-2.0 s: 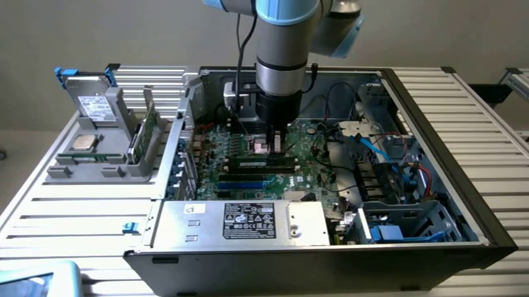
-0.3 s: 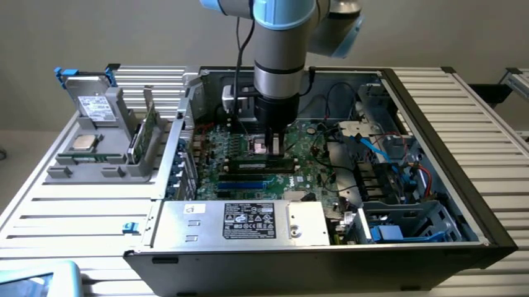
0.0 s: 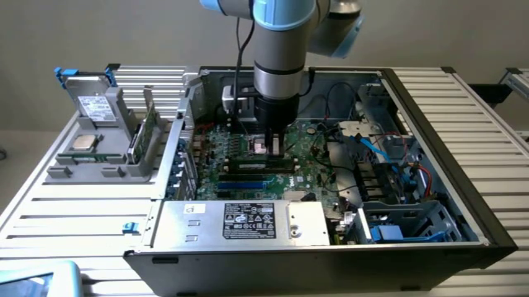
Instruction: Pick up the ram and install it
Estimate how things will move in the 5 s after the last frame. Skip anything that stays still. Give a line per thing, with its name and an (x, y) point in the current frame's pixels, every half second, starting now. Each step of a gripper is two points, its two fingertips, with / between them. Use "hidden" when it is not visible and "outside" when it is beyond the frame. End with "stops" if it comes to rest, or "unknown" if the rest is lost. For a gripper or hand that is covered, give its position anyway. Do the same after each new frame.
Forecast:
black two-finger gripper: (275, 162)/(275, 158) (276, 160)/(276, 157) (278, 156)/(278, 152) (280, 149)/(280, 146) (280, 149)/(280, 146) (280, 149)/(280, 146) (280, 150)/(280, 146) (280, 151)/(280, 148) (281, 153)/(281, 150) (283, 156)/(283, 153) (283, 158)/(283, 155)

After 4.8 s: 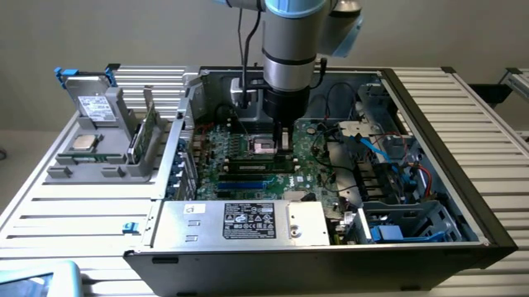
black two-finger gripper: (283, 158)/(283, 154) (283, 159)/(283, 155) (283, 161)/(283, 157) (283, 160)/(283, 157) (282, 159)/(282, 156) (273, 156)/(273, 153) (265, 157)/(265, 153) (259, 159)/(259, 156) stops

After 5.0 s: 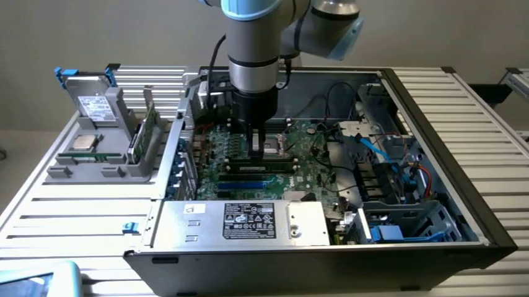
black two-finger gripper: (255, 159)/(255, 156) (259, 153)/(259, 150) (262, 150)/(262, 147) stops

